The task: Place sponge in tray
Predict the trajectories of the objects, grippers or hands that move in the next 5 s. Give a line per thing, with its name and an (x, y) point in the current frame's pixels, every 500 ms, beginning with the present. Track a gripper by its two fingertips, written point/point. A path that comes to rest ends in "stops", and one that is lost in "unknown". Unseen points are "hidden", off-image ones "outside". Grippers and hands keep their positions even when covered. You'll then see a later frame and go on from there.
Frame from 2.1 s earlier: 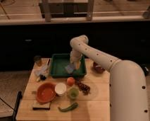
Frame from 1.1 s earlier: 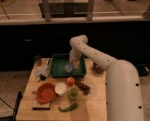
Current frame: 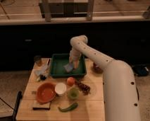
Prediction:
blue-gray sponge: (70, 67) (70, 67) (70, 67) (71, 66) (71, 66) (71, 66) stops

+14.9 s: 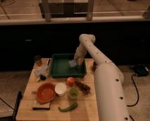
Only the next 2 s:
blue-gray sponge: (74, 63) (74, 63) (73, 63) (73, 63) (74, 67)
robot's right gripper: (77, 63)/(76, 62) (77, 63)/(76, 62) (79, 67)/(73, 59) (79, 68)/(72, 58) (79, 68)/(72, 58)

